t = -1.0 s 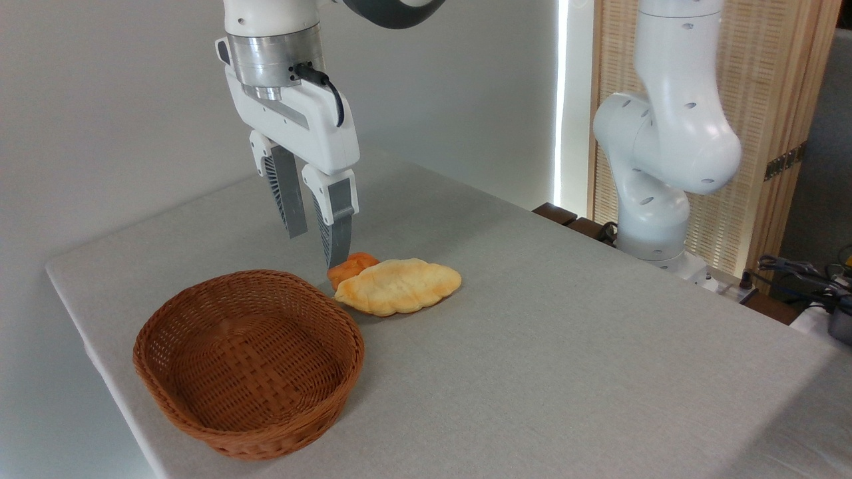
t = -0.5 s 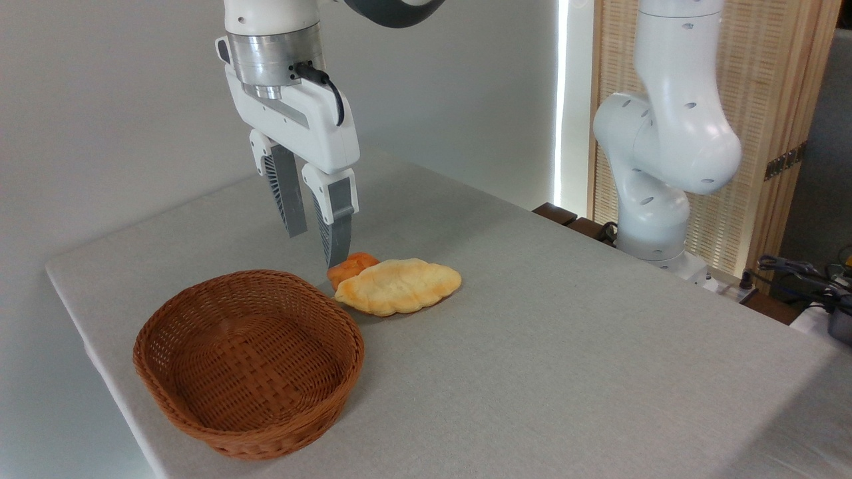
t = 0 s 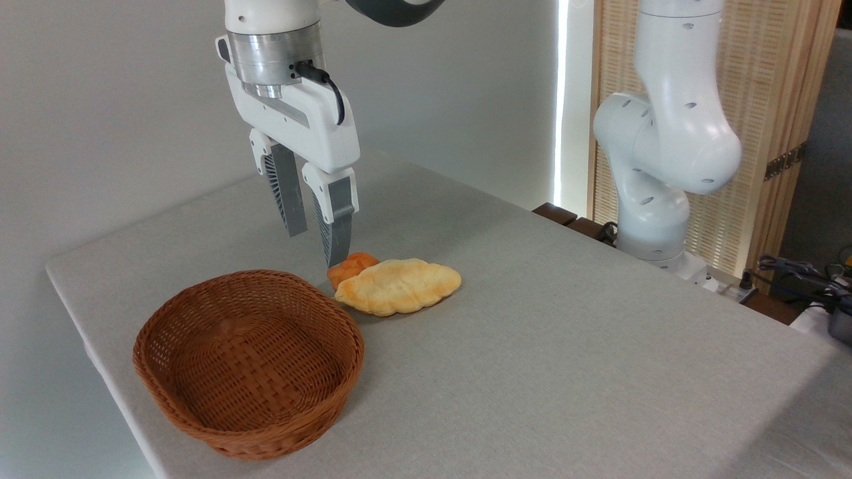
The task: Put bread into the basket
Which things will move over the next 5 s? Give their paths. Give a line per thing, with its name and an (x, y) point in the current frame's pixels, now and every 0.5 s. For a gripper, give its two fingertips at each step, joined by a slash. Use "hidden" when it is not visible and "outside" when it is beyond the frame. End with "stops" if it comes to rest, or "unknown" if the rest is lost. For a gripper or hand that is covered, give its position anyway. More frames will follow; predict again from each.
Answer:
long braided bread: (398, 286) (398, 286) (398, 286) (398, 286) (398, 286) (398, 282) (398, 276) (398, 270) (393, 269) (389, 267) (382, 254)
robot gripper: (335, 265)/(297, 234) (335, 265)/(297, 234) (335, 265)/(297, 234) (334, 269)/(298, 239) (373, 286)/(349, 257) (389, 296)/(369, 266) (390, 301)/(370, 270) (390, 306)/(371, 274) (382, 296)/(368, 272) (374, 286)/(365, 270) (365, 263)/(357, 249)

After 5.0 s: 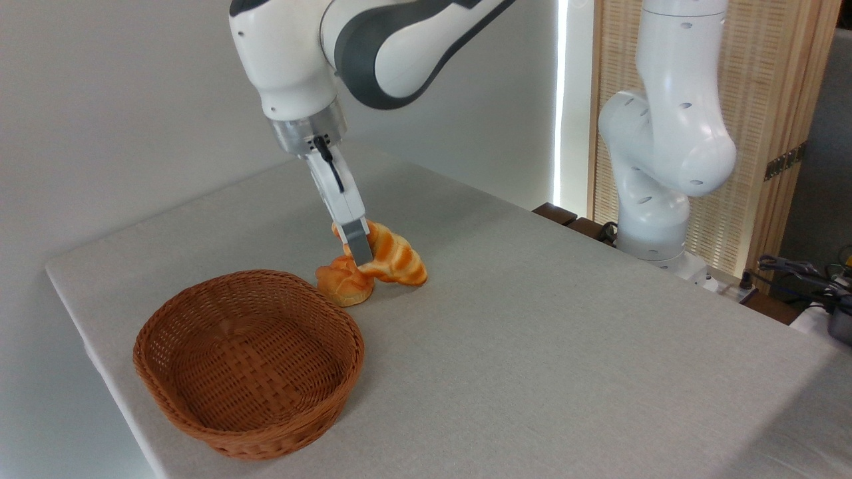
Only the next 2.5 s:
long braided bread: (382, 254) (374, 246) (329, 237) (273, 267) (246, 342) (246, 345)
robot gripper: (365, 263)/(357, 249) (357, 254)/(347, 239) (314, 245)/(301, 228) (257, 279)/(241, 255) (249, 302)/(221, 259) (276, 275)/(242, 238)

